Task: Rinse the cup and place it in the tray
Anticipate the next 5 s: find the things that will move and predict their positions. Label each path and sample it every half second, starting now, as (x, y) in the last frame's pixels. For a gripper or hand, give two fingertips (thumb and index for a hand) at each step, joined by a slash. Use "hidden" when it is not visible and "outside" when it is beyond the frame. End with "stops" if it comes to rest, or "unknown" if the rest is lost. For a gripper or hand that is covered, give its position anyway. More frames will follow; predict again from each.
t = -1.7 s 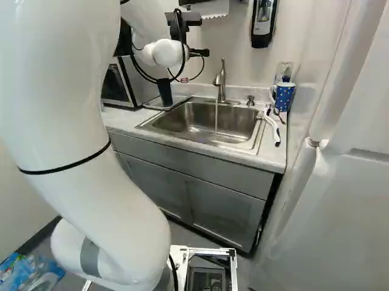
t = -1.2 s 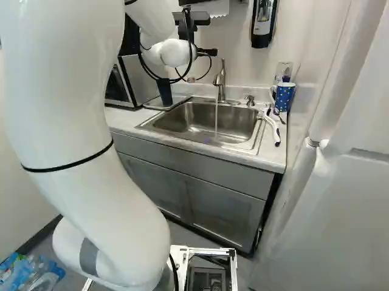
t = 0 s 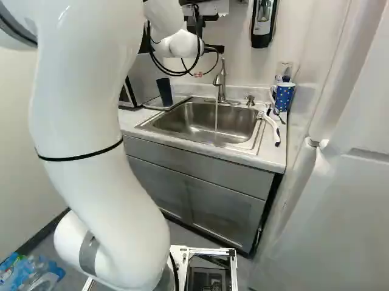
black robot gripper: (222, 50)/(197, 49) (222, 52)/(198, 49) (222, 52)/(199, 49) (224, 51)/(201, 48) (225, 50)/(203, 47) (225, 52)/(203, 48) (225, 54)/(203, 50) (224, 56)/(201, 52) (221, 60)/(197, 56) (219, 61)/(193, 58) (213, 63)/(187, 61)

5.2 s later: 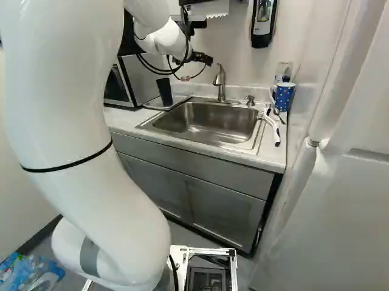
black robot gripper: (210, 64)/(184, 62) (208, 73)/(181, 73) (207, 82)/(180, 81) (207, 91)/(180, 89) (208, 96)/(181, 94) (213, 97)/(185, 94) (217, 99)/(189, 95) stops

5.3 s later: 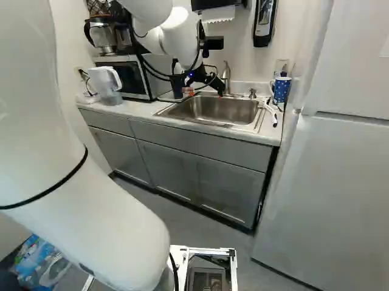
black robot gripper: (220, 98)/(191, 96) (221, 98)/(191, 96) (221, 98)/(191, 96) (221, 98)/(191, 96) (221, 98)/(191, 96) (220, 99)/(190, 97) (217, 104)/(188, 101) (214, 109)/(185, 105) (210, 114)/(181, 113) (204, 123)/(175, 121) (199, 131)/(171, 130)
human hand on the right: outside outside outside (386, 260)/(387, 267) (381, 243)/(384, 252) (379, 233)/(382, 243) outside outside outside outside outside

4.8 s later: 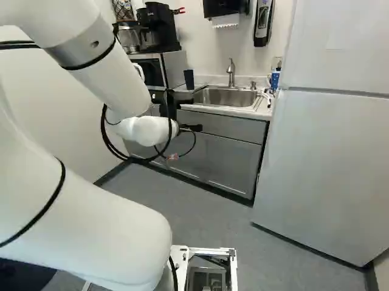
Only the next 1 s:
black robot gripper: (201, 128)/(172, 127) (197, 135)/(168, 135) (194, 139)/(165, 140)

